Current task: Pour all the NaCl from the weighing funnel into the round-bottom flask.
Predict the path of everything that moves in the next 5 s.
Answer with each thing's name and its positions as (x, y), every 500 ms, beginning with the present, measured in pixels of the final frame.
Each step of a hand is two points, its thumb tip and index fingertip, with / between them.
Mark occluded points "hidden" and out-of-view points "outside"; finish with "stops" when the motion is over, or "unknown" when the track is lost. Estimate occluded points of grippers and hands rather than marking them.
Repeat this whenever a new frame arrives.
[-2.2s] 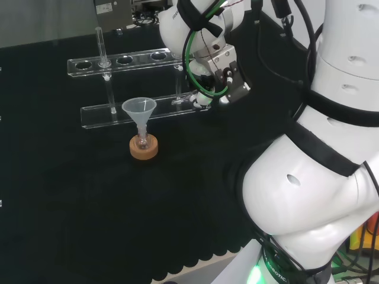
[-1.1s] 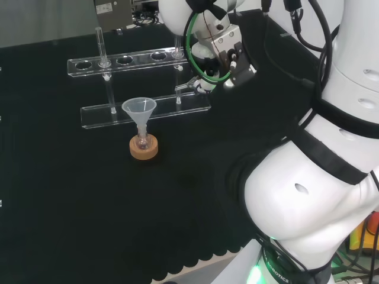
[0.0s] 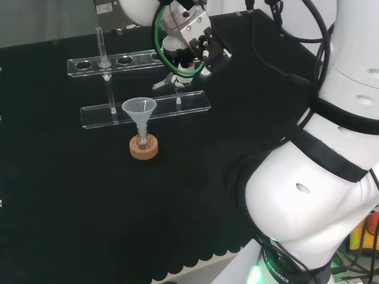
glass weighing funnel: (169, 80) (165, 84) (164, 85) (162, 87) (160, 89) (159, 89) (158, 89) (158, 90) stops
robot hand: (180, 83)/(179, 70) (176, 86)/(174, 74) (175, 87)/(172, 75) (173, 88)/(170, 76) (170, 90)/(167, 78) (168, 90)/(165, 79) (168, 89)/(164, 79) (167, 90)/(162, 79) (166, 90)/(161, 80) stops

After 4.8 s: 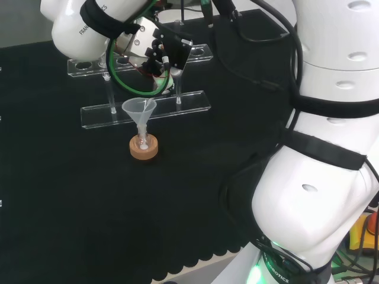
glass weighing funnel: (156, 91) (155, 92) (154, 92) (153, 93) (152, 93) (151, 93) (149, 93) stops
robot hand: (165, 91)/(160, 80) (164, 91)/(159, 81) (162, 91)/(157, 82) (162, 91)/(156, 82) (161, 91)/(155, 83) (160, 91)/(153, 83) (158, 91)/(151, 83) (157, 91)/(150, 83) stops

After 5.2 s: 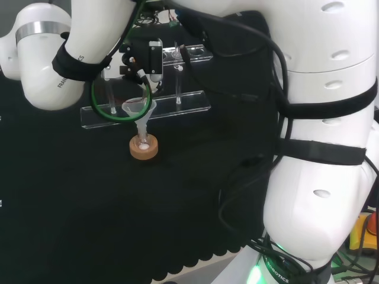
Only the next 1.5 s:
glass weighing funnel: (146, 92) (149, 90) (151, 88) (154, 86)
robot hand: (155, 88)/(147, 82) (158, 87)/(151, 79) (160, 86)/(154, 77) (163, 85)/(157, 75)

